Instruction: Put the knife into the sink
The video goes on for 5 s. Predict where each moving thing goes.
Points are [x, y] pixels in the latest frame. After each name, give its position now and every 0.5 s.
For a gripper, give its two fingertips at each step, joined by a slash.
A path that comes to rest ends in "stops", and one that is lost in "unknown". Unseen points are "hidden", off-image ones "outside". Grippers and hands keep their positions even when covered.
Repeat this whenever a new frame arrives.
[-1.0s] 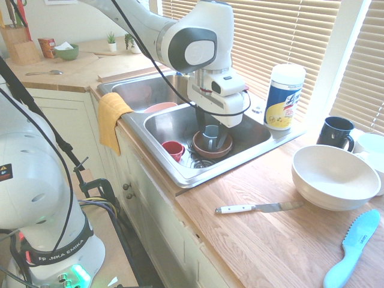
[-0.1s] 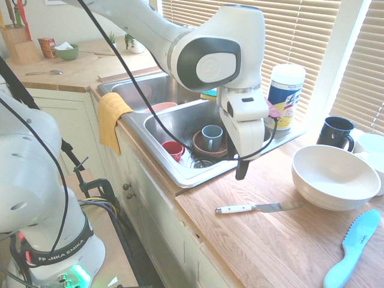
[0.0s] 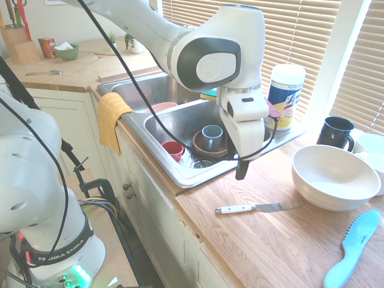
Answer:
white-handled table knife: [259, 208] [259, 208] [259, 208] [259, 208] [261, 208] [260, 199] [228, 149] [204, 120] hidden hidden hidden
gripper: [241, 184]/[233, 163] [236, 217]/[230, 191] [236, 226]/[230, 199] [236, 224]/[231, 202] [235, 218]/[232, 209] [234, 208]/[234, 207] [213, 151]/[213, 150] [182, 122]/[182, 121] [189, 135]/[189, 135] [202, 161]/[202, 160] [210, 171]/[209, 170]

